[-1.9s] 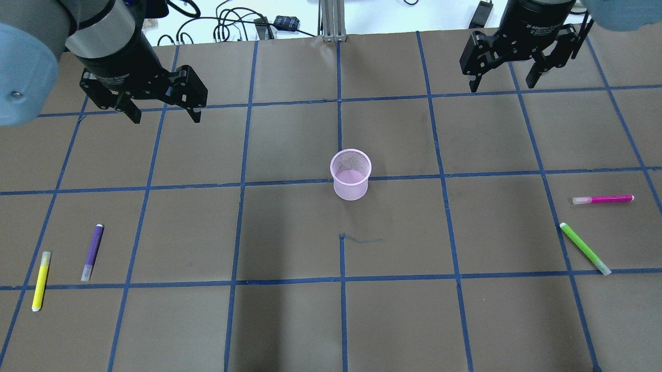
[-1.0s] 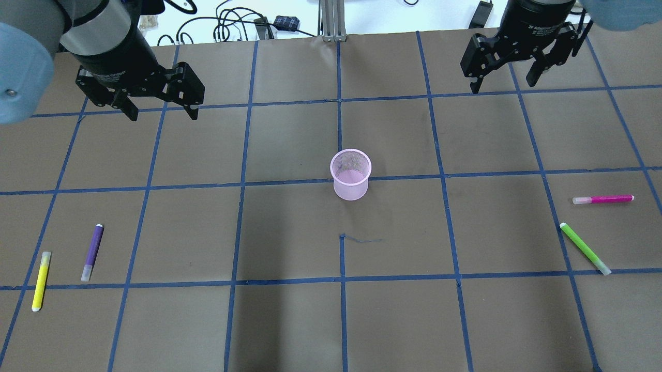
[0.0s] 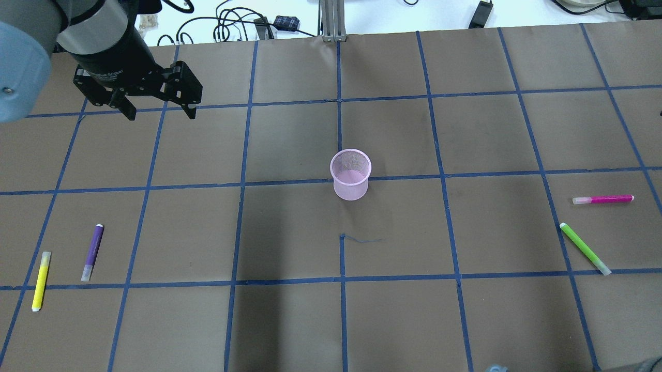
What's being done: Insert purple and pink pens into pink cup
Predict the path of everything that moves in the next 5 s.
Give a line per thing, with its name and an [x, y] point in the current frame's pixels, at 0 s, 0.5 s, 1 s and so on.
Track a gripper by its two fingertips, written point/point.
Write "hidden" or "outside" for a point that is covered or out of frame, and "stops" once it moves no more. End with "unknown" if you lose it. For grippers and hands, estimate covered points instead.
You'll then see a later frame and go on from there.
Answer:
pink pen: [603, 199] [603, 199] [603, 199] [603, 199] [603, 199] [603, 199] [603, 199] [608, 202] [613, 205] [623, 169] [563, 123]
robot's left gripper: [137, 116]/[192, 114] [138, 116]/[192, 115] [138, 117]/[193, 116] [138, 117]/[193, 116] [137, 114]/[191, 113] [133, 115]/[188, 113] [82, 147]/[128, 145] [68, 189]/[106, 188] [63, 218]/[98, 217] [73, 226]/[106, 225] [76, 227]/[107, 226]
robot's right gripper: outside outside outside/[661, 143] [657, 199]/[635, 171] [644, 210]/[626, 182] [636, 213]/[620, 187] [630, 215]/[616, 193] [626, 209]/[621, 200] [632, 205]/[628, 198] [652, 171]/[649, 163] [595, 121]/[594, 113]

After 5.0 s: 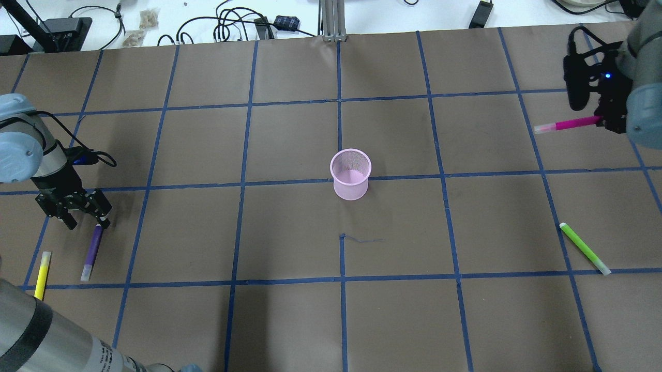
pink pen: [572, 124] [476, 111] [397, 139] [374, 156] [369, 163] [363, 167] [353, 176] stops
purple pen: [93, 252] [93, 252] [93, 252] [92, 251] [90, 243] [88, 223] [98, 203] [144, 165] [238, 126] [310, 118] [335, 140]
robot's left gripper: [75, 227]/[107, 226] [82, 230]/[108, 229] [91, 233]/[105, 232] [95, 233]/[102, 233] [91, 224]/[98, 224] [89, 201]/[96, 200] [99, 168]/[106, 168] [138, 137]/[146, 136] [226, 98]/[233, 97] [296, 93]/[304, 89] [323, 116]/[331, 113]
robot's right gripper: [603, 124]/[601, 117] [504, 109]/[503, 101] [416, 140]/[416, 132] [391, 156]/[391, 149] [392, 161]/[392, 154] [385, 160]/[386, 150] [379, 161]/[382, 129] [424, 111]/[442, 79] [458, 90]/[502, 75] [458, 87]/[514, 82] [457, 82]/[512, 77]

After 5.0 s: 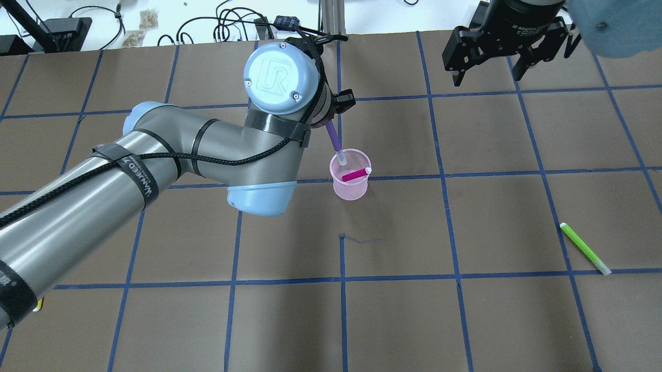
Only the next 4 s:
purple pen: [334, 139] [341, 148] [344, 155] [346, 162] stops
robot's left gripper: [322, 115]/[329, 112] [329, 124]/[337, 121] [332, 138]/[339, 136] [321, 140]/[350, 132] [271, 123]/[313, 115] [173, 127]/[224, 125] [134, 126]/[190, 125] [134, 114]/[190, 112] [135, 104]/[189, 100]

